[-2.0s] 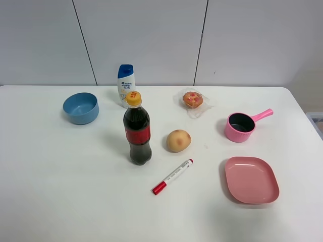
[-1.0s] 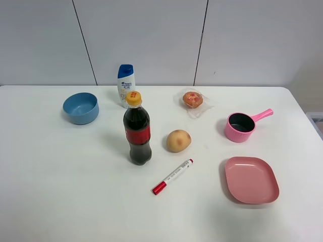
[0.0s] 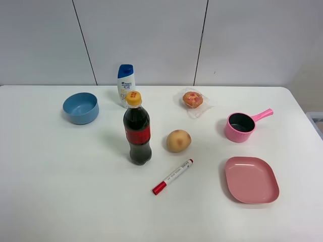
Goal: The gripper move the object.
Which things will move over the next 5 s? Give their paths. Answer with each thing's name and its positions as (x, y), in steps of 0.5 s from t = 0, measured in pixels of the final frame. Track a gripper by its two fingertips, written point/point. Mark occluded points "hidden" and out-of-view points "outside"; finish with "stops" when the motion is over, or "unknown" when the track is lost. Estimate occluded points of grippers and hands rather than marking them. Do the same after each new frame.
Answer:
plastic-wrapped pastry with red topping: (193, 100) (193, 100) (193, 100) (193, 100) (193, 100) (193, 100) (193, 100) (194, 101) (195, 103) (203, 78) (187, 44)
black robot gripper: outside (254, 75)/(295, 70) (208, 96)/(242, 92) (197, 72)/(227, 69) (189, 93)/(217, 90) (181, 101)/(208, 96) (180, 107)/(207, 100) (182, 104)/(204, 100) (186, 105)/(202, 101) (194, 80)/(210, 75) (176, 47)/(193, 39)

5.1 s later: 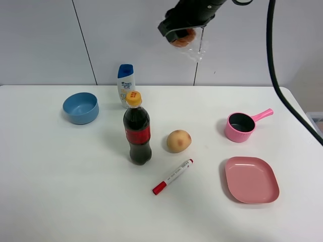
plastic-wrapped pastry with red topping: (183, 38) (103, 48) (57, 81) (61, 118) (67, 144) (69, 163) (66, 176) (69, 182) (74, 176) (79, 176) (84, 179)
black robot gripper: (173, 41)/(190, 33) (85, 45)/(107, 54) (31, 70)/(59, 92) (36, 110)/(59, 127) (46, 141)/(70, 151) (51, 166)/(76, 170) (50, 182)/(75, 182) (54, 189)/(77, 189) (58, 184)/(80, 186) (61, 183)/(81, 188) (65, 185)/(84, 191)

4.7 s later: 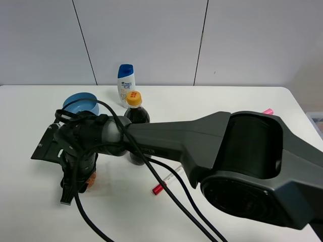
black robot gripper: (63, 185)/(83, 190) (66, 186)/(85, 192) (59, 186)/(80, 193) (44, 164)/(67, 174) (29, 139)/(54, 153) (59, 87)/(78, 105) (142, 55)/(162, 58) (211, 49)/(244, 36) (243, 37)/(279, 25) outside outside

